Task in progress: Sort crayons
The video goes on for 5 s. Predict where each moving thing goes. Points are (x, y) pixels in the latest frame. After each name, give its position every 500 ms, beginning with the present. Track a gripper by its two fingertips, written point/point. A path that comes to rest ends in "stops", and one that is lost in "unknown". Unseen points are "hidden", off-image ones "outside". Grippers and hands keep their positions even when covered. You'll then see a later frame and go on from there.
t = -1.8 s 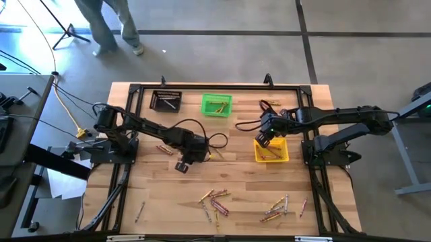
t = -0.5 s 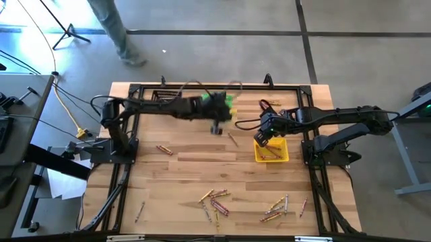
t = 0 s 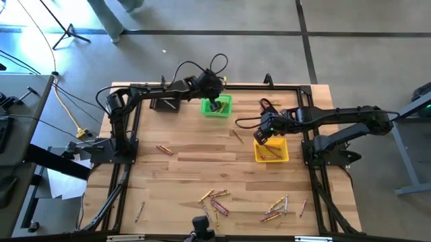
gold crayon: (238, 136) (242, 134) hidden hidden hidden hidden hidden (219, 101) (221, 103) stops
robot's left gripper: (220, 92)/(220, 93) (219, 95)/(220, 98) (213, 92)/(214, 96) (202, 76)/(204, 80) (194, 70)/(196, 74) (195, 75)/(197, 79) (197, 78)/(199, 82) (194, 76)/(196, 81) (195, 82)/(197, 87) (182, 101)/(183, 105) (157, 157)/(159, 159)
robot's right gripper: (259, 128)/(263, 125) (259, 122)/(263, 120) (247, 128)/(251, 126) (244, 132)/(248, 130) (245, 131)/(247, 129) (246, 134)/(248, 133) (242, 128)/(243, 128) (219, 104)/(219, 104) (220, 99)/(221, 98) (220, 104)/(223, 101) (239, 120)/(241, 116)

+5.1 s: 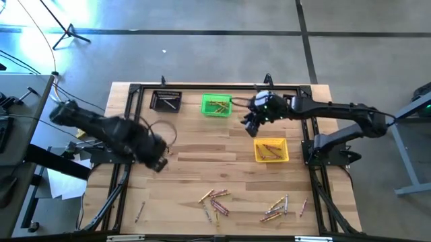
silver crayon: (140, 212) (140, 212) hidden (140, 212) hidden hidden hidden hidden hidden hidden (165, 104)
robot's left gripper: (151, 165)/(155, 167) (143, 205)/(147, 207) (134, 218)/(138, 220) (137, 215)/(141, 216) (138, 213)/(142, 215) (145, 212)/(145, 213) (178, 173)/(178, 173) (171, 108)/(171, 108) (164, 96)/(165, 97) (179, 106)/(181, 108) (156, 141)/(156, 144)
robot's right gripper: (242, 122)/(244, 118) (246, 128)/(248, 124) (246, 128)/(248, 124) (246, 128)/(248, 124) (247, 129)/(248, 124) (247, 129)/(248, 124) (246, 128)/(248, 124) (246, 125)/(249, 121) (249, 114)/(252, 111) (250, 113)/(254, 110) (258, 118)/(261, 115)

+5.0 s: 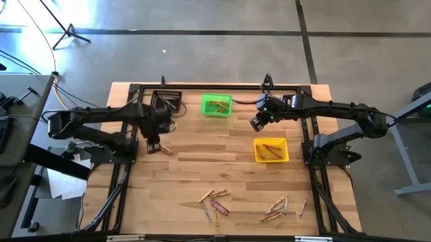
pink crayon: (164, 150) (164, 150) (164, 150) hidden (141, 181) (137, 184) (134, 186) stops
robot's left gripper: (156, 140)/(156, 143) (164, 147)/(164, 150) (165, 146)/(165, 149) (168, 146)/(168, 149) (168, 146)/(167, 149) (167, 153)/(166, 156) (169, 153)/(168, 156) (170, 156)/(170, 156) (210, 131)/(209, 131) (222, 97)/(222, 97) (223, 98)/(223, 100)

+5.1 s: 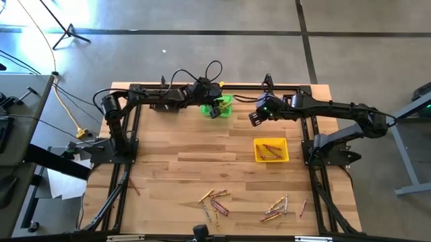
pink crayon: (134, 186) (134, 186) (134, 186) (134, 186) hidden hidden hidden hidden hidden hidden (189, 143)
robot's left gripper: (222, 98)/(223, 101) (221, 99)/(222, 103) (192, 139)/(193, 142) (167, 176)/(169, 178) (135, 183)/(138, 184) (133, 188)/(136, 188) (137, 191)/(140, 191) (136, 193)/(139, 193) (139, 193)/(139, 193) (160, 179)/(160, 179) (192, 152)/(192, 152)
robot's right gripper: (257, 113)/(261, 111) (256, 111)/(260, 109) (255, 114)/(258, 112) (254, 118)/(257, 115) (252, 122)/(256, 119) (252, 122)/(256, 119) (252, 122)/(256, 119) (252, 122)/(256, 119) (253, 121)/(256, 117) (252, 121)/(256, 117) (249, 127)/(252, 124)

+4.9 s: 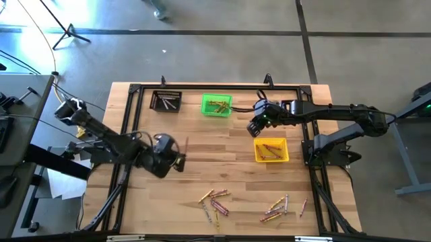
pink crayon: (186, 147) (202, 124) (209, 117) (213, 115) (213, 115) (213, 114) (213, 114) (213, 114) (215, 114) (219, 114) hidden
robot's left gripper: (185, 155)/(185, 155) (203, 130)/(203, 130) (213, 123)/(213, 123) (214, 125)/(214, 125) (215, 124)/(215, 124) (215, 123)/(215, 123) (215, 124)/(215, 124) (215, 123)/(215, 123) (215, 124)/(215, 124) (212, 128)/(214, 130) (210, 131)/(212, 133)
robot's right gripper: (251, 122)/(254, 119) (228, 124)/(230, 120) (221, 122)/(224, 118) (216, 117)/(219, 113) (216, 116)/(219, 112) (215, 113)/(218, 110) (212, 114)/(215, 112) (211, 114)/(213, 113) (212, 114)/(212, 113) (223, 114)/(223, 114) (272, 140)/(273, 140)

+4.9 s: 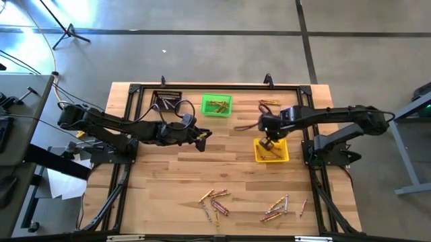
gold crayon: (206, 196) (206, 196) (206, 196) hidden hidden (206, 196) (206, 196) hidden (232, 143) hidden hidden
robot's left gripper: (210, 131)/(212, 133) (210, 131)/(212, 132) (200, 164)/(201, 166) (208, 198)/(207, 201) (207, 191)/(208, 194) (201, 194)/(203, 196) (201, 196)/(203, 199) (200, 195)/(200, 195) (218, 170)/(218, 170) (228, 116)/(228, 116) (217, 102)/(220, 104)
robot's right gripper: (271, 137)/(271, 136) (273, 148)/(275, 146) (265, 166)/(266, 164) (256, 180)/(257, 177) (252, 186)/(253, 183) (252, 186)/(253, 184) (253, 186)/(254, 183) (253, 186)/(255, 183) (254, 174)/(254, 171) (259, 142)/(260, 140) (262, 129)/(264, 126)

